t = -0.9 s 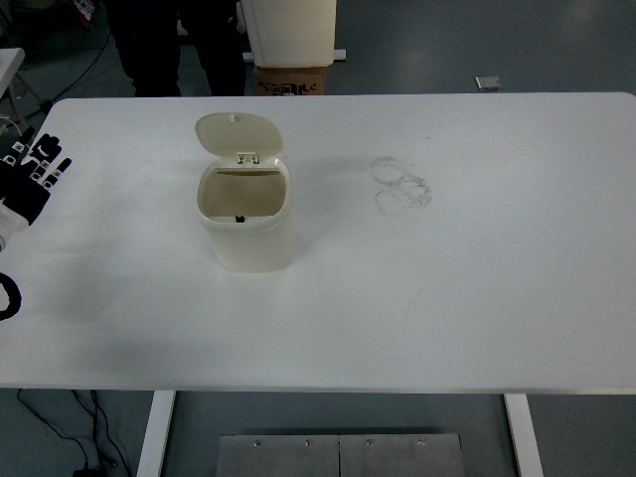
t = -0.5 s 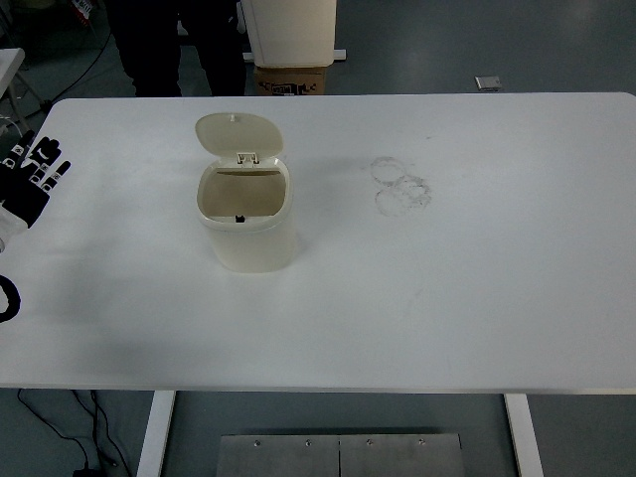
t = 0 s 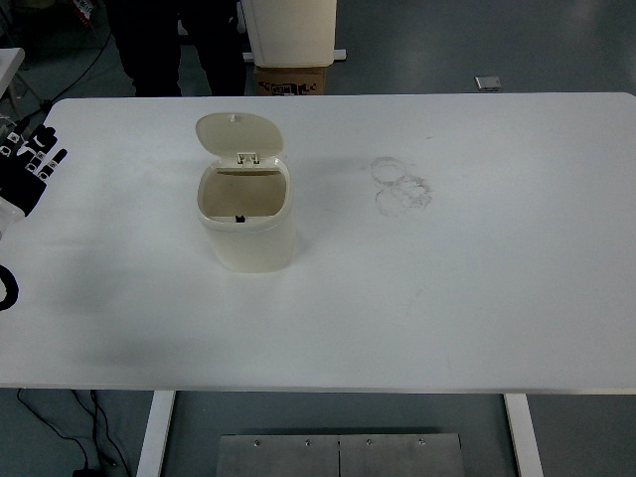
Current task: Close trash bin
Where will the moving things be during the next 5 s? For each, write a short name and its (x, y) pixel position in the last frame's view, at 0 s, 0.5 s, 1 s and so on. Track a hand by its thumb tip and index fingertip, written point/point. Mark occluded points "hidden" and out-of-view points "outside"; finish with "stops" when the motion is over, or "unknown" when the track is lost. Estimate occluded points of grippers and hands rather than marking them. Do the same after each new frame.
cream trash bin lid: (240, 136) (240, 136) (240, 136) (240, 136) (240, 136) (240, 136) (240, 141) (241, 162) (242, 179) (243, 188) (243, 189)
black and white robot hand: (53, 129)/(28, 119) (38, 111)/(21, 104) (47, 86)/(21, 66) (91, 49)/(76, 10) (156, 76)/(166, 26) (214, 121)/(238, 59) (239, 164)/(271, 103) (231, 197)/(269, 139) (223, 225)/(263, 170) (220, 244)/(262, 191) (220, 227)/(261, 173)

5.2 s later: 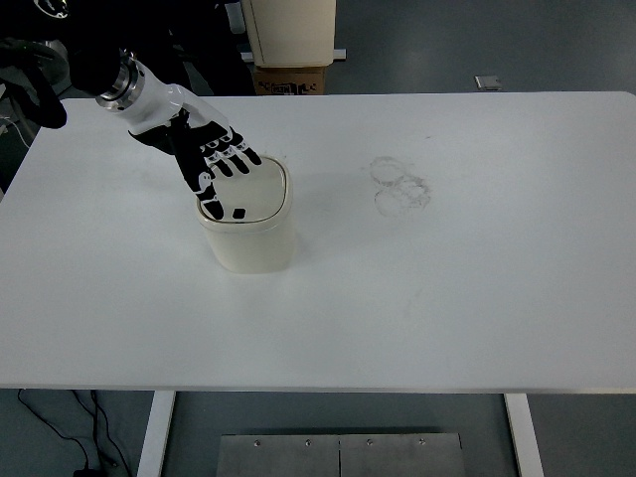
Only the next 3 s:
black and white robot hand: (220, 219)/(260, 164) (212, 138)/(235, 85) (139, 72)/(144, 33) (77, 62)/(56, 33) (55, 103)/(33, 79) (41, 123)/(20, 105) (40, 123)/(18, 105)

